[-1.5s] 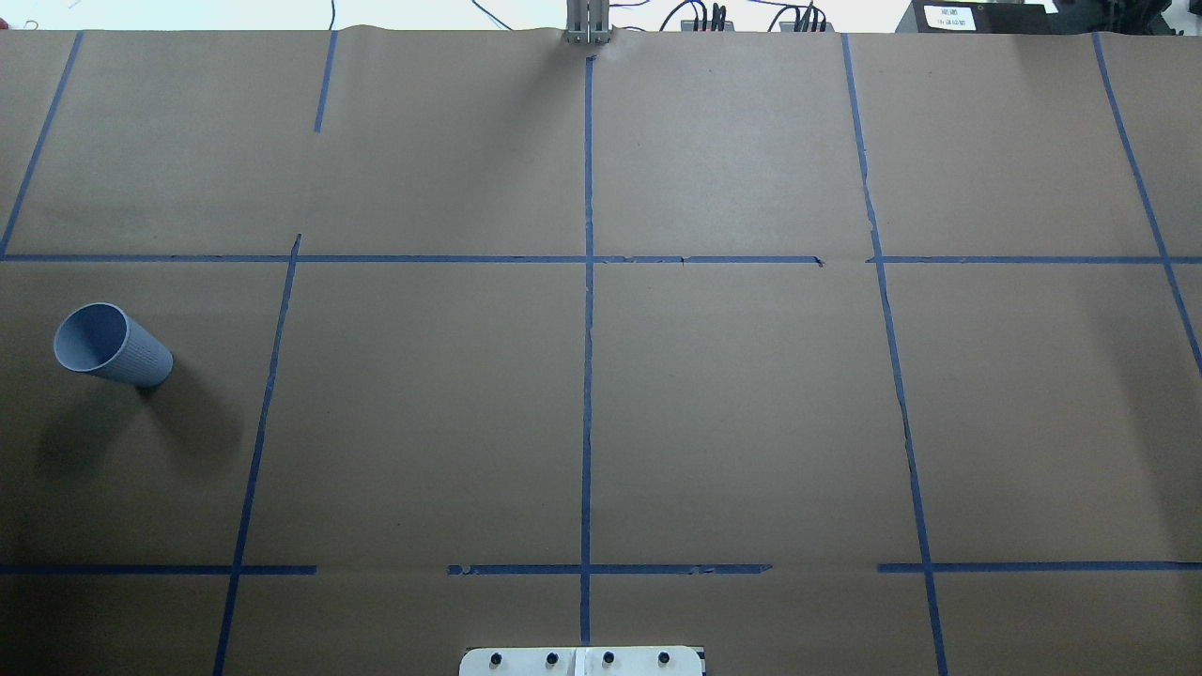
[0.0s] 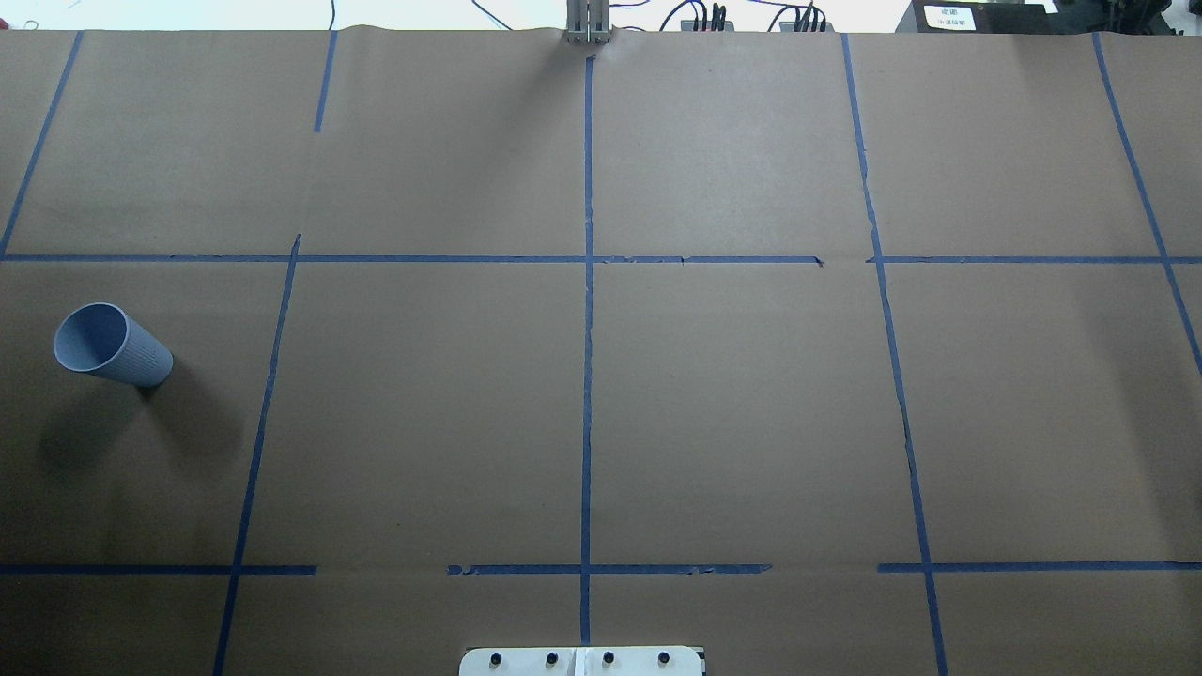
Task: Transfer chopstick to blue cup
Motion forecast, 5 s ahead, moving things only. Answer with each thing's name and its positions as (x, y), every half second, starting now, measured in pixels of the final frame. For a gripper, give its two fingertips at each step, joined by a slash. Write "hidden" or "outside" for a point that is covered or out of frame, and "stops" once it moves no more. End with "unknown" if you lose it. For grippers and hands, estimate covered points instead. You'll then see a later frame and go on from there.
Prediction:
blue cup: (115, 346) (115, 346) (115, 346) (122, 338) (176, 302) (390, 284) (549, 330) (582, 350) stops
robot's left gripper: outside outside/(54, 317) (41, 341)/(103, 339) (77, 347)/(101, 347) (138, 299)/(141, 298) (371, 289)/(375, 288) (536, 342)/(540, 341) (554, 356)/(558, 355) (523, 344)/(580, 335) (430, 254)/(512, 243) (244, 193)/(329, 199)

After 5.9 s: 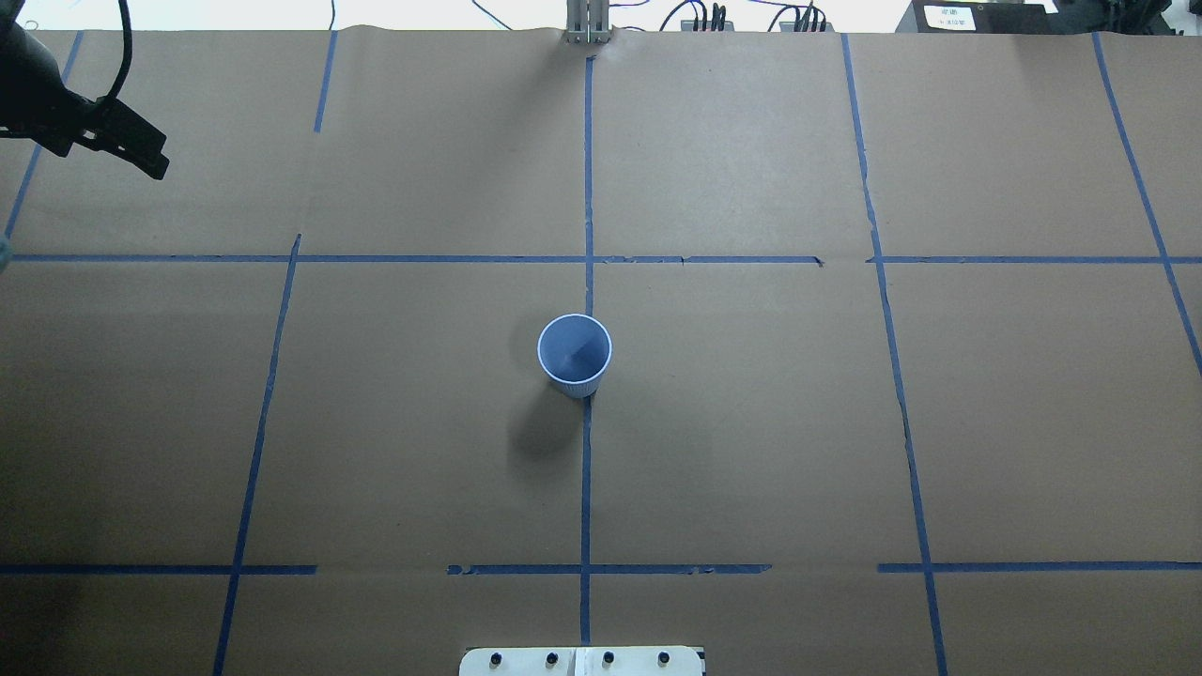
pink chopstick: hidden hidden hidden hidden hidden hidden hidden (1053, 77) (789, 105) (645, 191) hidden
robot's left gripper: (72, 149)/(161, 170) (71, 146)/(160, 167) (73, 146)/(161, 168) (75, 147)/(164, 166) (74, 146)/(164, 163) (64, 153)/(155, 171) (11, 147)/(99, 174) outside outside outside outside
robot's right gripper: outside outside outside outside outside outside outside outside (783, 25)/(793, 27) (634, 151)/(644, 152) (579, 214)/(588, 214)

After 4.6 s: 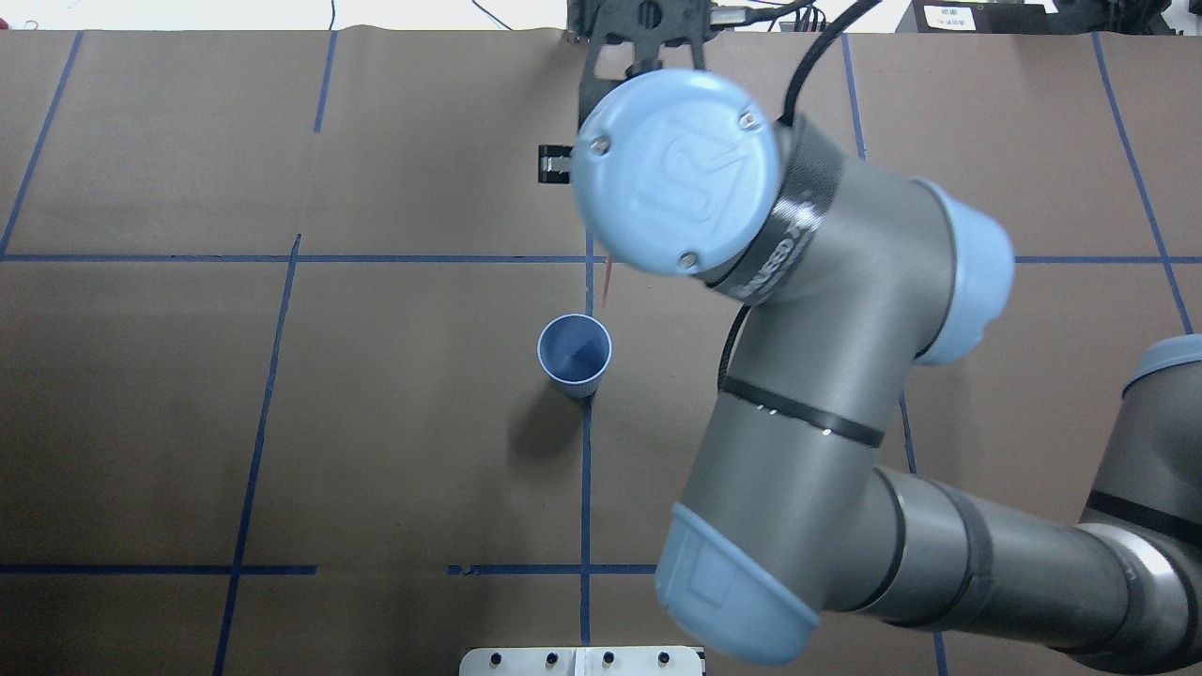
pink chopstick: (616, 208) hidden hidden hidden (594, 314) stops
robot's right gripper: (617, 165)/(627, 165) (575, 225)/(584, 225) (569, 251)/(579, 251) (529, 250)/(612, 249) (664, 194)/(762, 199) (969, 133)/(1064, 123) outside outside outside outside outside

